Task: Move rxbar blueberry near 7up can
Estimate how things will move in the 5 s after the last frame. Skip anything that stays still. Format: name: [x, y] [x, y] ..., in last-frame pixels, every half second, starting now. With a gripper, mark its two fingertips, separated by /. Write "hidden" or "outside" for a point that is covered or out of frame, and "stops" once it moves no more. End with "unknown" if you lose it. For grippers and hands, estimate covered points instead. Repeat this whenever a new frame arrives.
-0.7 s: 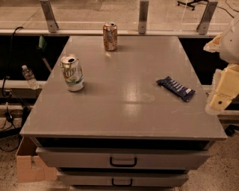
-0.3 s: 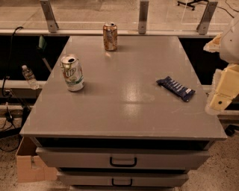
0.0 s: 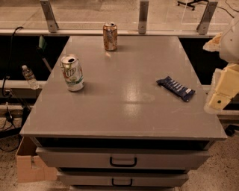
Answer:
dark blue blueberry RXBAR: [176, 89] [176, 89] [176, 89] [176, 89] [176, 89] [176, 90] [175, 93] [180, 89] [185, 83] [185, 77] [171, 75]
robot gripper: [209, 111]/[204, 48] [196, 106]/[196, 54] [185, 105]/[189, 60] [177, 107]/[183, 67] [173, 108]/[180, 72] [170, 103]/[175, 78] [170, 95]/[172, 85] [175, 92]/[177, 81] [180, 86]/[182, 75] [180, 80]/[182, 69] [167, 79]/[168, 68]

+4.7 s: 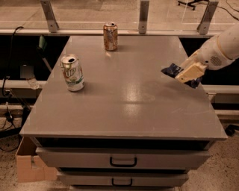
dark blue blueberry RXBAR: [182, 76] [165, 75] [149, 75] [131, 75] [115, 78] [105, 81] [102, 82] stops
robot gripper: [177, 79]/[179, 68] [161, 79]/[163, 67] [146, 79]/[147, 67] [128, 79]/[129, 68] [112, 81]/[113, 70] [102, 84]/[102, 73] [100, 86]/[100, 74] [99, 88]/[100, 73] [100, 95]/[102, 67] [108, 92]/[112, 59] [130, 81]/[138, 46]

